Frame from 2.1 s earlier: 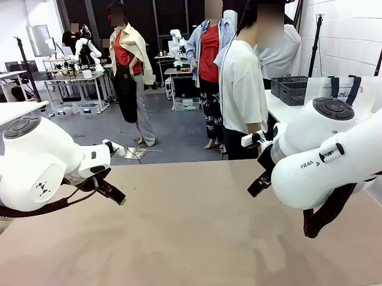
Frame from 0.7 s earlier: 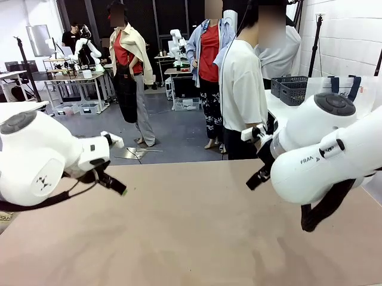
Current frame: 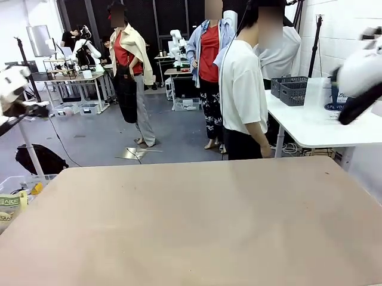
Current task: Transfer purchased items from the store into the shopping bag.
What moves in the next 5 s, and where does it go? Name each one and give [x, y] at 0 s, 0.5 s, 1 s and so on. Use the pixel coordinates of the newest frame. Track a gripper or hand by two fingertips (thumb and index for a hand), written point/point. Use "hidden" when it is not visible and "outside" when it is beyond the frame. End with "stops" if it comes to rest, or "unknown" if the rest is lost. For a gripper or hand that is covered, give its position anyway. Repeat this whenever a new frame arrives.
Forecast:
white shopping bag with navy handles: [340, 100] [340, 100] [341, 100] [337, 101] [314, 103] [291, 106] [251, 115] [186, 114] [160, 111] [181, 153] [189, 191]
hand on the left: [272, 159]/[268, 164] [284, 117]/[279, 124] [298, 115]/[299, 120] [305, 113]/[310, 117] [282, 115]/[286, 118] [259, 116]/[263, 120] [223, 122]/[226, 127] [180, 127]/[181, 133] outside [184, 146]/[181, 152] [186, 155]/[182, 163]
hand on the right: outside outside outside outside outside [257, 141]/[260, 145] outside [237, 153]/[241, 157] [238, 161]/[242, 167] [250, 164]/[254, 170] [245, 163]/[248, 169]
robot's left gripper: [48, 118]/[21, 116] outside outside outside stops
robot's right gripper: [365, 86]/[336, 82] outside stops

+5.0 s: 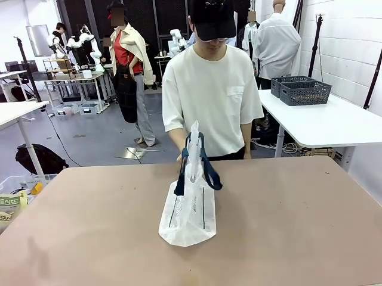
hand on the left: [186, 155]/[182, 163] [184, 154]/[181, 160] [164, 169]/[161, 175] [169, 169]/[166, 175] [174, 169]/[171, 175] [191, 166]/[189, 173] [213, 161]/[210, 168] outside outside outside outside
hand on the right: [245, 163]/[248, 169] [242, 163]/[246, 169] [241, 164]/[244, 170] [240, 161]/[244, 166] [240, 158]/[244, 162] [233, 153]/[235, 157] outside outside outside outside outside
robot's left gripper: outside outside outside outside [83, 115]/[61, 111] [127, 116]/[109, 109] [132, 116]/[113, 109] [157, 118]/[138, 112] [195, 120]/[174, 113] [201, 129]/[180, 122] [200, 137]/[180, 130]
robot's right gripper: outside outside outside outside [343, 94]/[313, 90] [318, 109]/[287, 110] [320, 112]/[290, 113] [286, 122]/[257, 127] [248, 141]/[219, 145] [238, 145]/[209, 147] [234, 152]/[204, 155]

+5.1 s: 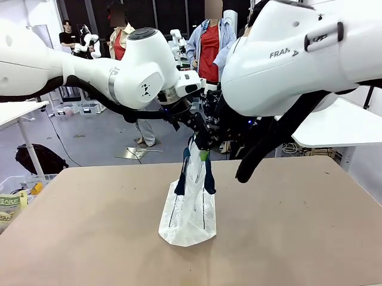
white shopping bag with navy handles: [189, 191] [189, 191] [189, 191] [190, 191] [190, 183] [189, 175] [177, 169] [167, 171] [162, 177] [160, 182] [161, 182]
dark gray plastic basket: hidden hidden hidden hidden hidden hidden hidden hidden hidden [256, 141] [257, 157]
robot's left gripper: [200, 137]/[179, 130] [197, 138]/[177, 130] [197, 139]/[176, 132] [193, 140]/[180, 135] [187, 140]/[184, 139] [170, 137]/[170, 137] [129, 133]/[129, 133] [121, 133]/[120, 133] [127, 138]/[127, 138] [124, 143]/[124, 143] [124, 142]/[124, 142]
robot's right gripper: [232, 154]/[203, 157] [231, 159]/[202, 162] [226, 166]/[197, 169] [217, 172]/[202, 173] [211, 172]/[210, 172] [219, 167]/[219, 167] [221, 162]/[221, 162] [209, 166]/[208, 166] [201, 177]/[200, 177] [195, 179]/[195, 179] [195, 178]/[194, 178]

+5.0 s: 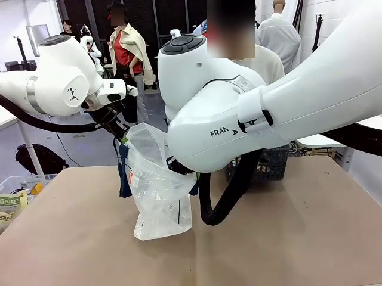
dark gray plastic basket: [257, 157] [257, 169] [257, 181] stops
hand on the left: outside outside outside outside outside outside [273, 177]/[259, 192] [275, 178]/[263, 191] [271, 172]/[262, 184] outside outside

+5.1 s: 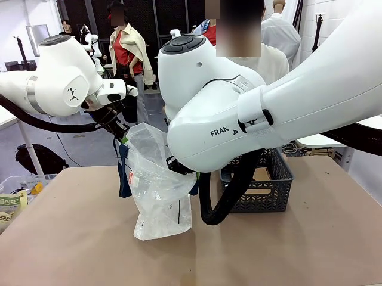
small dark item: [229, 176] [229, 176] [229, 175] [229, 175] hidden hidden [154, 206] [155, 213] stops
flat brown notebook: [253, 181] [253, 181] [253, 181] [253, 181] [253, 181] [253, 181] [253, 181] [253, 181] [253, 166] [252, 147] [196, 129]
hand on the left: outside outside outside [241, 164]/[233, 169] outside outside [167, 142]/[156, 149] [228, 161]/[218, 168] [249, 157]/[240, 164] [256, 145]/[247, 153] [204, 129]/[195, 135]

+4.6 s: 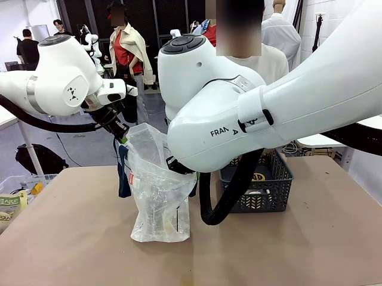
flat brown notebook: [252, 143] [182, 126] [162, 143] [159, 161] [160, 174] [160, 184] [160, 184] [160, 184] [161, 184] [162, 185] [163, 186]
white and yellow packaged item: [253, 197] [253, 197] [253, 197] [253, 197] [253, 196] [253, 194] [255, 171] hidden [159, 164] [159, 196] [159, 219]
hand on the left: [258, 143]/[248, 151] [190, 125]/[182, 131] [169, 130]/[161, 137] [186, 146]/[178, 153] [221, 164]/[212, 174] [248, 178]/[239, 189] [251, 162]/[241, 169] outside [161, 154]/[151, 159] [205, 162]/[197, 170] [239, 169]/[231, 178]

